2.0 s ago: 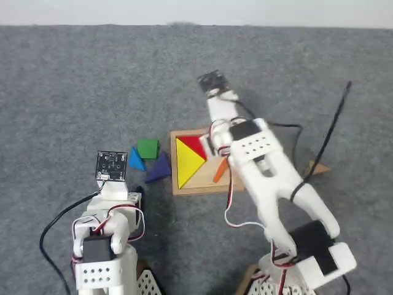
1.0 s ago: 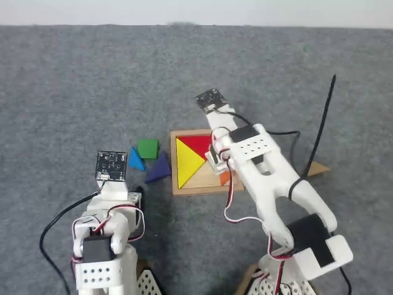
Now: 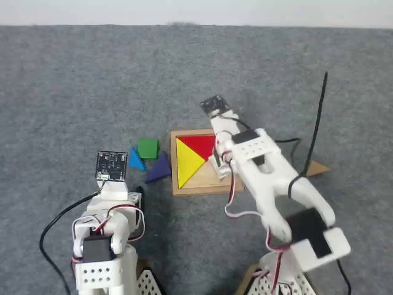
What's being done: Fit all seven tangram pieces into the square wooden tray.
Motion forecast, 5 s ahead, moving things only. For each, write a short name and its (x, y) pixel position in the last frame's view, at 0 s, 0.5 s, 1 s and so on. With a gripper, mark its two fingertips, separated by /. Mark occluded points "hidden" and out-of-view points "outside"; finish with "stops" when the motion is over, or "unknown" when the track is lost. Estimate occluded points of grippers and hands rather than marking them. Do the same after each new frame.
left gripper: (117, 189)/(139, 187) (117, 189)/(139, 187) (118, 189)/(140, 187) (119, 189)/(141, 187) (125, 186)/(146, 186) (130, 183)/(152, 185) stops
right gripper: (227, 173)/(233, 170) (231, 159)/(237, 157) (259, 169)/(265, 167) (287, 179)/(294, 178) (302, 175)/(311, 176) (309, 164)/(324, 171) (306, 157)/(324, 168) (307, 158)/(325, 169) (308, 159)/(325, 170) (308, 161)/(325, 171) (310, 162)/(325, 171)

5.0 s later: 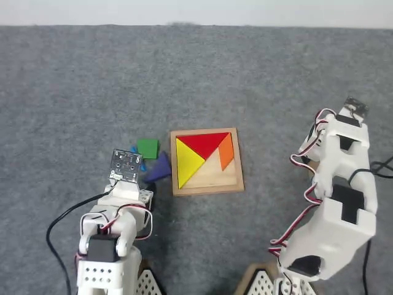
small brown triangle: (316, 169) hidden hidden (212, 165) (213, 164) (214, 164) hidden hidden hidden (216, 152) (216, 152)
right gripper: (310, 162)/(325, 171) (283, 153)/(298, 155) (244, 159)/(259, 158) (206, 165)/(220, 161) (205, 159)/(221, 155) (210, 166)/(222, 162) (216, 177)/(222, 174) (217, 171)/(224, 167) (206, 166)/(213, 162) (214, 163)/(221, 159) (238, 171)/(245, 168)

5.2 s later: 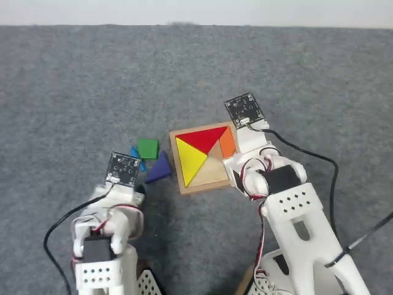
green square: (147, 148) hidden hidden hidden hidden hidden (147, 149) hidden hidden (134, 156) hidden
small blue triangle: (136, 160) (136, 160) (136, 160) (136, 160) (136, 160) (136, 160) (136, 160) (136, 160) hidden (50, 142) (47, 141)
left gripper: (125, 185)/(141, 187) (101, 195)/(115, 196) (78, 206)/(89, 205) (54, 216)/(63, 214) stops
right gripper: (247, 178)/(254, 175) (215, 173)/(223, 168) (183, 169)/(192, 161) (151, 165)/(160, 154) (144, 164)/(156, 151) (138, 163)/(153, 148) (143, 160)/(156, 142) (141, 162)/(152, 143) (139, 164)/(147, 144) (144, 162)/(152, 144) (136, 165)/(146, 147)

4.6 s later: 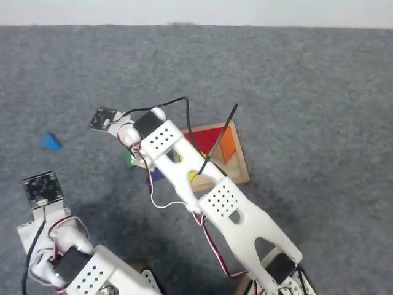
green square: (134, 156) hidden hidden hidden hidden hidden hidden hidden (216, 163) stops
left gripper: (55, 216)/(64, 214) (55, 216)/(64, 214) (56, 217)/(64, 214) (56, 217)/(64, 214) (56, 217)/(64, 214) (56, 217)/(64, 214) (56, 217)/(64, 214) (56, 217)/(64, 214) (58, 212)/(68, 210) (52, 185)/(72, 185) (40, 161)/(63, 159)
right gripper: (146, 162)/(153, 144) (133, 165)/(144, 148) (130, 166)/(143, 150) (129, 165)/(144, 152) (143, 151)/(157, 136) (187, 160)/(197, 143) (210, 172)/(219, 155) (211, 172)/(220, 155) (225, 171)/(236, 155) (253, 188)/(269, 177) (266, 200)/(285, 191)

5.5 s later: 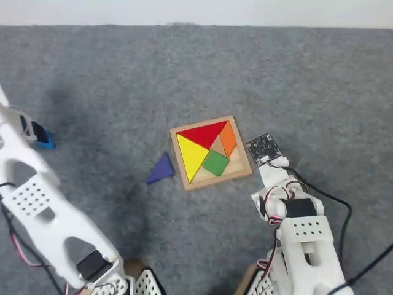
small blue triangle: (46, 141) (48, 142) (52, 143) (58, 149) (62, 154) (62, 154) (62, 154) (62, 155) (64, 158) (66, 160) (88, 164)
left gripper: (28, 146)/(47, 140) (38, 146)/(60, 140) (45, 144)/(60, 139) (78, 142)/(88, 141) (114, 146)/(120, 148) (132, 168)/(140, 170) (40, 163)/(57, 163) (40, 159)/(57, 157) (49, 159)/(65, 158) (59, 159)/(73, 160) (82, 161)/(96, 163)
right gripper: (266, 200)/(285, 192) (265, 202)/(284, 193) (265, 202)/(284, 193) (269, 201)/(289, 193) (277, 199)/(296, 194) (293, 198)/(313, 196) stops

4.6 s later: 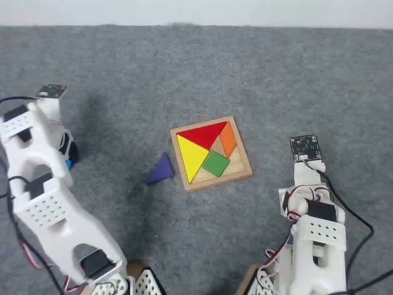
small blue triangle: (66, 161) (93, 165) (126, 169) (164, 172) (201, 176) stops
left gripper: (61, 159)/(74, 160) (88, 161)/(101, 163) (121, 165)/(134, 169) (159, 170)/(171, 177) (197, 175)/(208, 184) (166, 168)/(178, 176) (144, 164)/(158, 171) (152, 167)/(168, 179) (155, 167)/(170, 178) (157, 159)/(171, 168) (154, 155)/(167, 162)

